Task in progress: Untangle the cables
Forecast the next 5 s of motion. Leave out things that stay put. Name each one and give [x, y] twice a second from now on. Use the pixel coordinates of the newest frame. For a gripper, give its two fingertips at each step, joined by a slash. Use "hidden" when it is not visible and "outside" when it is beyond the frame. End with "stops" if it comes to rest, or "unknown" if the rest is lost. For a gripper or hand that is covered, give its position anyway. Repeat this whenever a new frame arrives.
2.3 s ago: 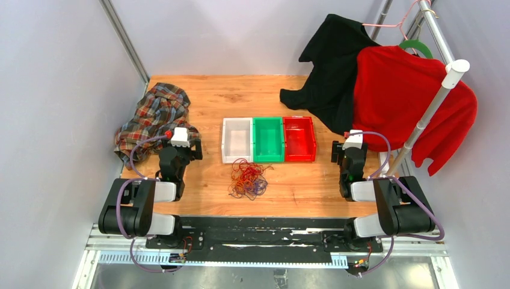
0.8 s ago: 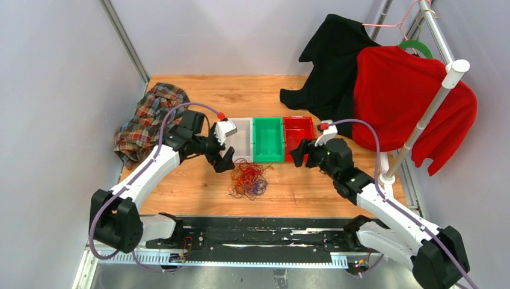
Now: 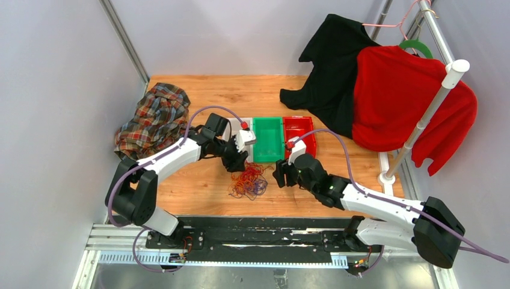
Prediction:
tangled cable bundle: [249, 179] [247, 178] [246, 179] [246, 181] [246, 180] [245, 181] [245, 187] [250, 193] [262, 191] [265, 190] [260, 185]
red cable: [247, 173] [244, 171] [242, 170] [241, 171] [241, 171] [238, 170] [236, 159] [231, 138] [238, 134] [241, 134] [237, 130]
red cable: [248, 177] [245, 175] [243, 175] [242, 176] [242, 176] [240, 176] [241, 183] [248, 191] [260, 187] [262, 185] [254, 178]
robot's left gripper: [242, 161]/[245, 170] [242, 159]/[242, 159] [236, 155]/[236, 155] [235, 159]/[235, 159] [231, 159]/[231, 159] [230, 159]/[230, 159] [228, 125]/[228, 125] [207, 79]/[207, 79] [208, 85]/[208, 85] [226, 105]/[226, 105] [214, 98]/[214, 98]
robot's right gripper: [273, 174]/[286, 168] [263, 172]/[278, 164] [241, 164]/[256, 152] [235, 159]/[250, 148] [239, 163]/[253, 149] [231, 153]/[245, 142] [230, 166]/[244, 157] [252, 179]/[265, 173] [267, 167]/[274, 164] [253, 161]/[264, 155] [247, 159]/[248, 158]

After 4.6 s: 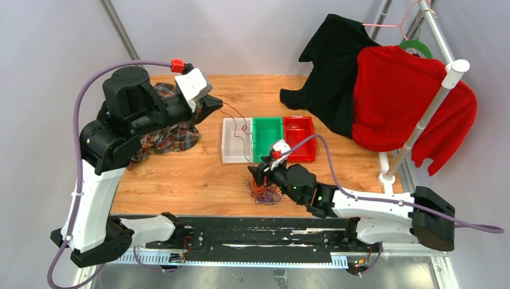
tangled cable bundle: [265, 189] [258, 183] [252, 175] [249, 176] [247, 180] [248, 178] [246, 175] [244, 180] [242, 183] stops
red cable: [241, 134] [236, 129] [238, 144] [237, 156] [236, 168] [233, 162] [226, 153] [219, 139] [196, 121] [207, 100] [208, 96]
red cable: [262, 185] [252, 175] [246, 168] [244, 170] [242, 177] [242, 172] [239, 169] [239, 176] [238, 180] [237, 182] [237, 184]
robot's left gripper: [224, 104]/[224, 104] [213, 101]/[213, 101] [213, 128]/[222, 149] [219, 133]/[225, 158] [225, 151]/[224, 160] [227, 149]/[227, 149] [219, 132]/[219, 132] [203, 101]/[203, 101] [160, 46]/[160, 46] outside outside
robot's right gripper: [248, 166]/[260, 158] [243, 154]/[243, 153] [239, 135]/[239, 134] [233, 151]/[233, 150] [225, 164]/[225, 163] [223, 163]/[228, 154] [230, 161]/[240, 152] [243, 177]/[253, 169] [255, 185]/[257, 183] [265, 185]/[269, 182] [228, 172]/[240, 163]

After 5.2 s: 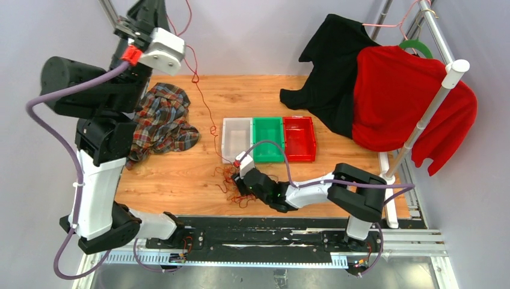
tangled cable bundle: [241, 186] [252, 192] [255, 193] [258, 193] stops
red cable: [204, 97] [248, 120] [247, 136] [241, 132] [230, 115] [235, 129] [237, 140] [238, 149] [239, 151] [239, 152] [235, 150]
red cable: [237, 185] [251, 192] [253, 193] stops
robot's left gripper: outside [234, 64]/[234, 64] [232, 106]/[232, 106] [223, 91]/[223, 91] [208, 59]/[208, 59] [222, 75]/[222, 75] [232, 108]/[232, 108] [229, 112]/[236, 133] [235, 128]/[234, 153] [241, 142]/[238, 158] [241, 148]/[241, 148]
robot's right gripper: [235, 181]/[243, 174] [258, 185]/[258, 184] [258, 186]/[264, 182] [272, 157]/[286, 153] [256, 165]/[268, 159] [252, 168]/[260, 164] [255, 170]/[265, 168] [251, 165]/[252, 165] [244, 153]/[244, 153] [239, 157]/[239, 157] [238, 161]/[244, 155]

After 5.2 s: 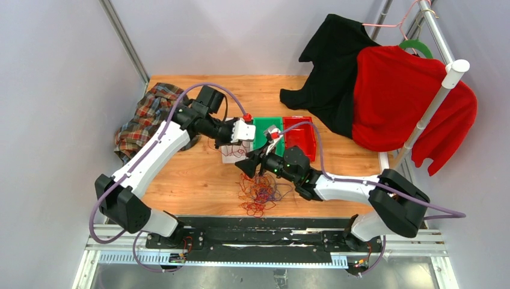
red cable: [233, 149] [235, 143] [237, 136] [234, 141] [232, 145] stops
robot's left gripper: [241, 145]/[241, 145] [241, 124]/[241, 124] [241, 89]/[241, 89] [232, 119]/[232, 119] [231, 119]/[235, 139] [246, 147]/[250, 169] [250, 177]/[259, 187] [257, 183]/[260, 186] [259, 173]/[259, 173] [252, 177]/[252, 177] [250, 178]/[250, 178]
robot's right gripper: [235, 163]/[244, 155] [236, 181]/[243, 176] [254, 196]/[258, 193] [271, 183]/[272, 182] [272, 183]/[280, 180] [273, 185]/[282, 182] [279, 186]/[288, 182] [278, 188]/[286, 184] [267, 185]/[279, 178] [254, 175]/[267, 167] [245, 176]/[258, 169]

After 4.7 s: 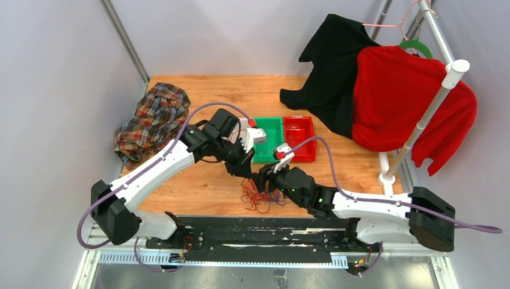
tangled cable bundle: [264, 195] [265, 194] [272, 196] [277, 196] [280, 196] [283, 197] [278, 193] [273, 189] stops
red cable: [255, 193] [252, 180] [242, 150] [218, 114] [222, 101] [213, 91] [217, 106] [222, 105] [217, 109] [211, 108] [210, 105]
robot's left gripper: [252, 177]/[252, 177] [251, 168]/[251, 168] [235, 109]/[235, 109] [204, 46]/[204, 46] [215, 24]/[215, 24] [183, 18]/[183, 18] [191, 34]/[191, 34] [198, 41]/[198, 41] [198, 41]/[198, 41] [190, 38]/[190, 38] [188, 38]/[188, 38]
robot's right gripper: [250, 174]/[264, 166] [249, 180]/[260, 175] [260, 186]/[270, 182] [269, 188]/[278, 186] [272, 187]/[282, 185] [256, 167]/[271, 159] [232, 166]/[246, 153] [268, 197]/[284, 188] [252, 180]/[265, 165] [209, 164]/[220, 144] [209, 163]/[220, 145]

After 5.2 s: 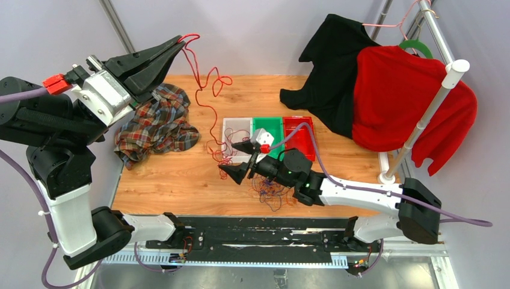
tangled cable bundle: [272, 191] [271, 191] [268, 195] [264, 199] [262, 201] [264, 195] [265, 191] stops
red cable: [210, 105] [210, 105] [210, 98] [212, 89] [220, 89] [237, 113] [240, 125] [237, 139] [237, 146] stops
robot's left gripper: [187, 38]/[187, 38] [183, 37]/[183, 37] [157, 10]/[157, 10] outside [204, 30]/[204, 30] [234, 57]/[234, 57] [238, 71]/[238, 71] [237, 109]/[237, 109] [237, 123]/[237, 130] [231, 123]/[234, 147] [239, 188]/[237, 210]
robot's right gripper: [219, 166]/[229, 147] [206, 159]/[213, 147] [222, 185]/[225, 180] [239, 196]/[242, 193] [240, 178]/[245, 174] [263, 168]/[268, 165] [274, 165]/[279, 163] [275, 166]/[280, 164] [277, 167]/[283, 165] stops

